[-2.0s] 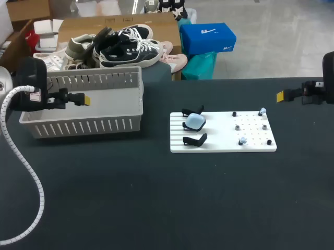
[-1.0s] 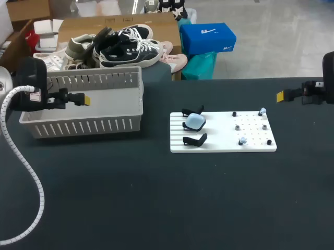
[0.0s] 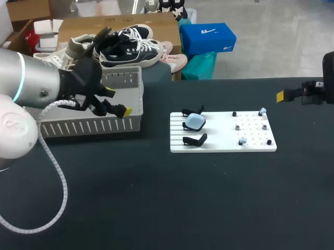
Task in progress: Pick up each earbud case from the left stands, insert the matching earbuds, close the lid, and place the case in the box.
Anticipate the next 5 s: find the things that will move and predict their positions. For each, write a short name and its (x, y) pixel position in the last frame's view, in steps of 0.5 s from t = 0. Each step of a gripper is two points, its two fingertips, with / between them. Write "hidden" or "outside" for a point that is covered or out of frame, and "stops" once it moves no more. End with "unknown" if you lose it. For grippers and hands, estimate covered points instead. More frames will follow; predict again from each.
robot's left gripper: (112, 94)/(129, 110) (137, 98)/(146, 119) (155, 99)/(161, 120) (168, 103)/(172, 124) (172, 108)/(176, 128) (180, 110)/(184, 129) (188, 111)/(192, 129) (188, 114)/(191, 130) (189, 116)/(192, 130) (191, 118)/(192, 127) (191, 119)/(192, 126)

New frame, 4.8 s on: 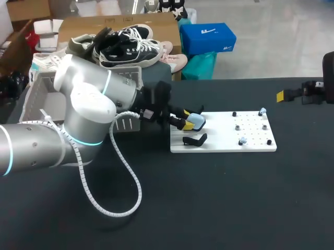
light blue earbud case: (195, 121) (195, 120) (196, 119) (199, 116) (206, 109) (214, 103) (222, 98) (226, 99) (226, 100) (224, 101) (221, 98)
robot's left gripper: (191, 119)/(192, 126) (191, 119)/(192, 126) (191, 120)/(191, 125) (190, 114)/(191, 119) (203, 109)/(205, 114) (207, 101)/(209, 107) (217, 98)/(219, 104) (222, 99)/(223, 105) (222, 101)/(223, 107) (219, 101)/(219, 107) (218, 100)/(218, 106)
robot's right gripper: (279, 99)/(302, 101) (279, 99)/(302, 101) (279, 99)/(302, 101) (279, 99)/(302, 101) (269, 101)/(291, 101) (251, 107)/(272, 105) (239, 107)/(258, 105) (234, 105)/(253, 102) (232, 102)/(250, 100) (237, 94)/(255, 93) (247, 97)/(266, 96)

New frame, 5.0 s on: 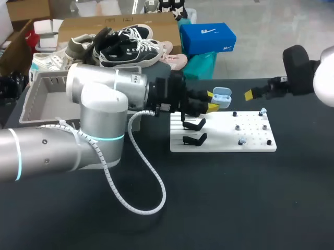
robot's right gripper: (247, 97)/(266, 96) (261, 104)/(281, 103) (267, 108)/(287, 103) (266, 106)/(287, 95) (259, 112)/(281, 99) (261, 114)/(274, 107) (259, 113)/(272, 108) (258, 111)/(269, 107) (259, 115)/(270, 111) (260, 114)/(269, 111) (261, 114)/(267, 112)

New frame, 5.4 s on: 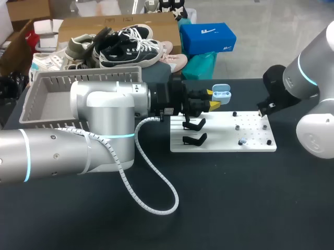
light blue earbud: hidden hidden hidden hidden hidden (269, 113) (257, 102) (243, 89) (233, 83) (230, 85) (227, 88)
robot's right gripper: (262, 113)/(266, 112) (264, 112)/(268, 111) (266, 117)/(270, 116) (268, 118)/(272, 116) (266, 117)/(270, 118) (268, 116)/(273, 117) (255, 104)/(260, 107) (241, 89)/(246, 92) (229, 87)/(234, 89) (226, 89)/(230, 91) (226, 89)/(230, 92)

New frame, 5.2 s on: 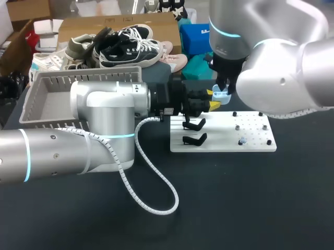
robot's right gripper: (225, 90)/(230, 92) (223, 91)/(228, 93) (222, 91)/(228, 94) (222, 95)/(231, 100) (234, 117)/(244, 120) (242, 132)/(252, 136) (241, 137)/(250, 141) (241, 142)/(250, 147) (239, 142)/(248, 147) (239, 141)/(247, 145) (239, 141)/(246, 144)

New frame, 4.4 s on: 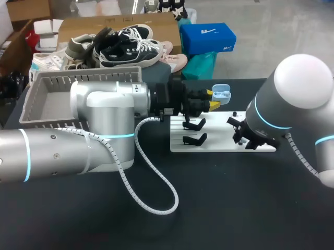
light blue earbud: (243, 141) (243, 141) (243, 141) (244, 137) hidden (227, 93) (224, 92) (220, 91) (219, 93) (218, 94) (217, 95)
robot's right gripper: (239, 142)/(247, 146) (239, 141)/(246, 145) (241, 142)/(245, 145) (241, 138)/(245, 141) (239, 126)/(245, 127) (231, 94)/(236, 93) (224, 87)/(228, 85) (220, 89)/(224, 87) (219, 92)/(223, 90) (218, 93)/(222, 91) (216, 94)/(220, 92)

